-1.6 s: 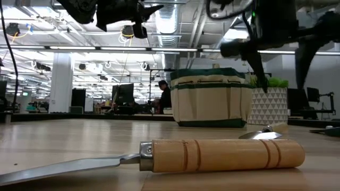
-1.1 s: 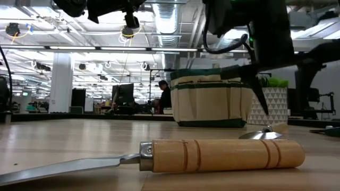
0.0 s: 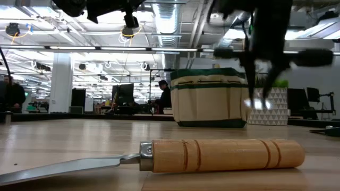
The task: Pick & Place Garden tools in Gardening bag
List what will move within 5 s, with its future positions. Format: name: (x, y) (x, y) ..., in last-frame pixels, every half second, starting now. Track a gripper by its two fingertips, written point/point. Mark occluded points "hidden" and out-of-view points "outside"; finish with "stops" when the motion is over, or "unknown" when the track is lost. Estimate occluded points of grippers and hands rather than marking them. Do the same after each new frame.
small wooden-handled trowel: (259, 103) (219, 68) (192, 53) (187, 62) (187, 65) (187, 67) (188, 68) (188, 68) (192, 71) (191, 70) (189, 75)
robot's right gripper: (252, 99)/(258, 100) (203, 31)/(206, 32) (187, 45)/(190, 45) (183, 52)/(185, 53) (185, 59)/(188, 60) (184, 58)/(187, 59) (184, 60)/(187, 60) (184, 59)/(187, 59) (189, 60)/(192, 60) (187, 56)/(190, 57) (184, 61)/(187, 62)

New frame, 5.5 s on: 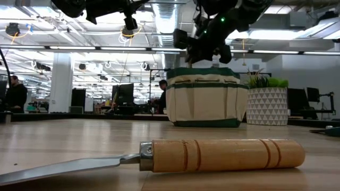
robot's right gripper: (186, 60)/(189, 61) (188, 60)/(191, 61) (184, 62)/(187, 63) (183, 68)/(186, 68) (183, 69)/(186, 69) (179, 68)/(189, 69) (183, 39)/(194, 42) (178, 39)/(179, 40) (175, 49)/(175, 49) (181, 36)/(181, 36) (180, 47)/(180, 47)

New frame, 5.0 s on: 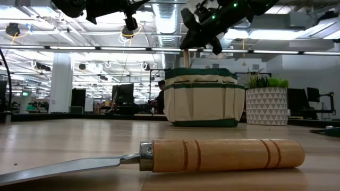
robot's right gripper: (180, 47)/(180, 47) (185, 49)/(185, 49) (185, 46)/(185, 46) (222, 32)/(222, 32) (320, 65)/(322, 66) (326, 91)/outside (326, 129)/outside (325, 138)/outside (321, 112)/outside outside outside

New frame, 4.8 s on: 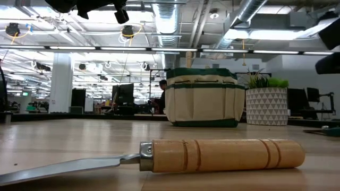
green pruning shears: (331, 132) (329, 132) (323, 132) (323, 132) (324, 133) (309, 121) (263, 67) (232, 12) hidden hidden (260, 18)
robot's right gripper: outside outside (314, 104)/(295, 107) (336, 122)/(313, 121) outside/(331, 142) (325, 141)/(320, 141) (229, 50)/(228, 53) outside outside outside (256, 0)/(255, 3)

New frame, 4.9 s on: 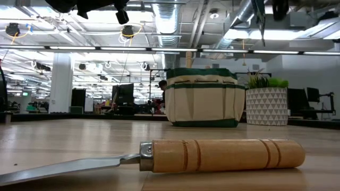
small wooden-handled trowel: (188, 77) (188, 77) (188, 77) (188, 77) (188, 77) (188, 77) (187, 77) (186, 77) (181, 77) (173, 77) (172, 77)
green pruning shears: (259, 13) (263, 37) (263, 43) (252, 56) (242, 57) (235, 59) (230, 68) (228, 73) (225, 79) (215, 79) (214, 75)
beige and green gardening bag: (205, 98) (205, 98) (205, 98) (205, 98) (205, 98) (205, 98) (202, 97) (199, 98) (192, 98) (182, 98) (181, 98)
robot's right gripper: outside (266, 15)/(265, 17) (265, 22)/(264, 24) (249, 35)/(249, 36) (238, 31)/(238, 33) (232, 35)/(231, 37) (226, 43)/(225, 45) (224, 50)/(223, 52) (220, 58)/(219, 59) (211, 55)/(210, 57) (211, 50)/(210, 52)

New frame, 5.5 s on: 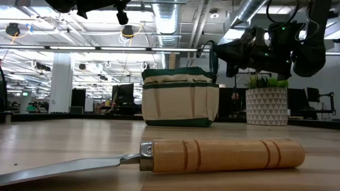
small wooden-handled trowel: (171, 77) (173, 77) (166, 77) (163, 77) (161, 77) stops
green pruning shears: (214, 72) (218, 76) (208, 72) (202, 78) (197, 84) (194, 88) (193, 89) (196, 88) (198, 87) stops
beige and green gardening bag: (180, 97) (182, 98) (175, 97) (171, 97) (168, 97) stops
robot's right gripper: (211, 49)/(210, 50) (215, 53)/(214, 55) (205, 49)/(204, 50) (205, 49)/(204, 50) (198, 61)/(198, 62) (190, 71)/(189, 73) (190, 75)/(189, 78) (193, 66)/(191, 72) (201, 50)/(198, 60) (206, 60)/(205, 67) (220, 43)/(218, 52)

